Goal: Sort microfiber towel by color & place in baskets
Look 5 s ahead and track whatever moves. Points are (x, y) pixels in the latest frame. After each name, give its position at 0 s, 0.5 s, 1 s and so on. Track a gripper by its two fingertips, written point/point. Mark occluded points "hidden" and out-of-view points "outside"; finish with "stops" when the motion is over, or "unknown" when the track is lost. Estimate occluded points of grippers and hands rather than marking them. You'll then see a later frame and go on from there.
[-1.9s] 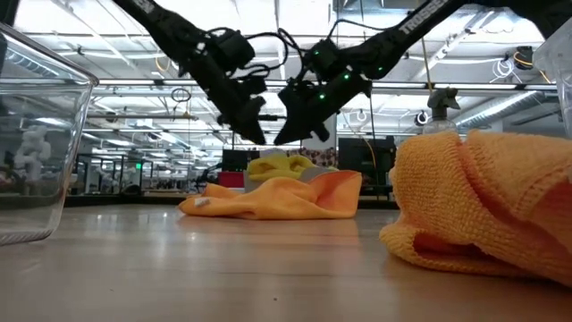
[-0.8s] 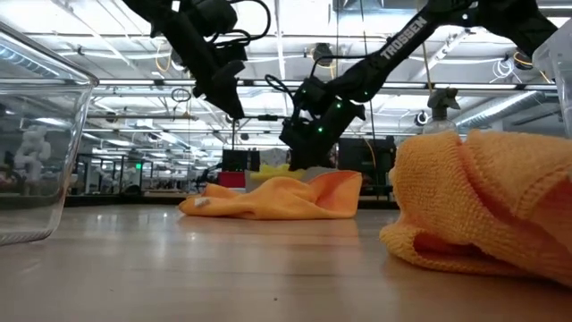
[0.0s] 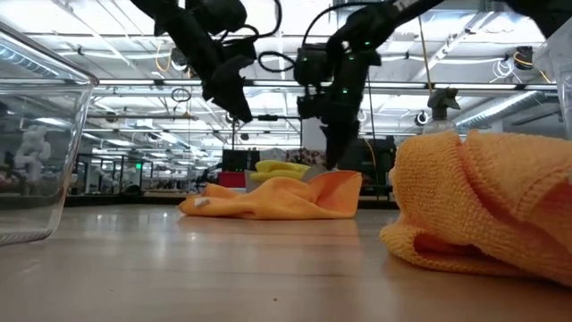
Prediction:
orange microfiber towel: (279, 199) (279, 199) (279, 199) (279, 199) (283, 198) (289, 196) (286, 177) (275, 131) (273, 84) (275, 55) (293, 49)
robot's left gripper: (246, 120)/(248, 120) (244, 138)/(246, 138) (247, 136)/(248, 135) (260, 142)/(262, 141) (274, 192)/(279, 192) (283, 226)/(285, 226) (311, 169)/(311, 169) (293, 78)/(293, 77) outside outside outside
robot's right gripper: (324, 166)/(324, 166) (303, 175)/(303, 175) (317, 183)/(317, 183) (336, 160)/(336, 160) (404, 128)/(404, 128) (412, 111)/(412, 111) (403, 75)/(403, 75) (393, 68)/(393, 68) outside outside/(287, 0) outside

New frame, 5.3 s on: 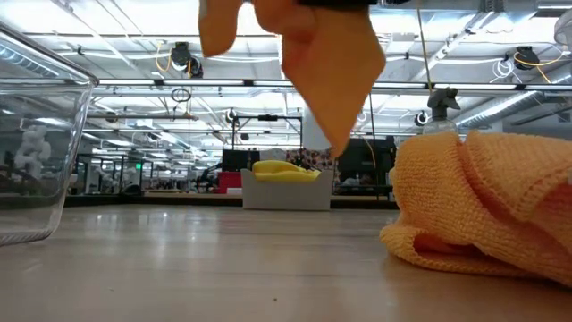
orange microfiber towel: (308, 45) (344, 49) (347, 56) (344, 63) (340, 71) hidden hidden hidden (1, 77) (5, 107) (7, 159)
robot's left gripper: outside outside outside (309, 6)/outside outside outside outside outside outside outside outside
robot's right gripper: outside outside outside outside outside (355, 23)/(342, 29) (360, 8)/(346, 17) (362, 3)/(347, 15) (363, 7)/(349, 17) (367, 9)/(351, 20) outside

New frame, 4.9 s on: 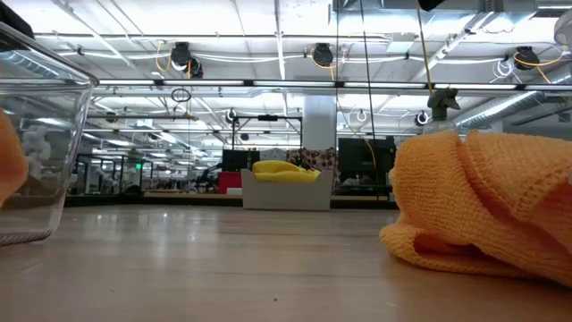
orange microfiber towel: (487, 206) (487, 206) (487, 209) (490, 225) (487, 141) (466, 25) hidden hidden hidden hidden hidden
robot's right gripper: outside outside (500, 150)/(418, 158) (511, 269)/(450, 248) (483, 187)/(472, 187) outside outside outside outside outside outside

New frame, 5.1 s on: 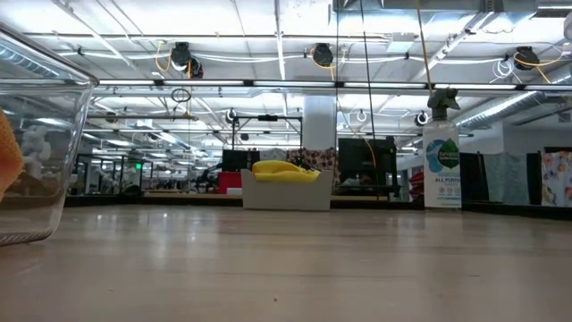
orange microfiber towel: (5, 159) (4, 186) (2, 177) (2, 174) stops
robot's right gripper: outside outside outside outside outside outside outside outside outside outside (406, 15)/(405, 15)

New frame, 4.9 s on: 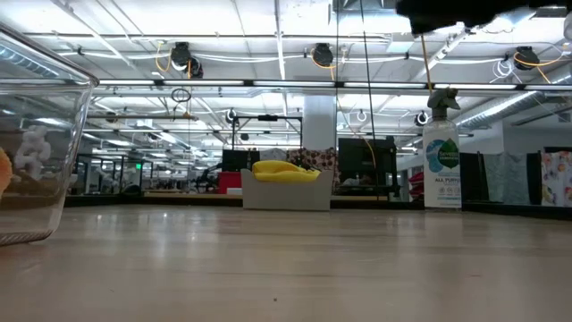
robot's left gripper: outside (273, 65)/(273, 64) (224, 104)/(224, 104) (188, 104)/(188, 104) (188, 108)/(188, 108) (180, 92)/(180, 92) (161, 88)/(161, 88) (144, 92)/(144, 92) (133, 94)/(133, 94) (127, 63)/(127, 63) (138, 74)/(138, 74)
robot's right gripper: outside (421, 64)/(421, 64) (430, 105)/(430, 105) (420, 132)/(420, 132) (427, 132)/(427, 132) (438, 113)/(437, 113) (458, 98)/(458, 98) (469, 72)/(469, 72) stops

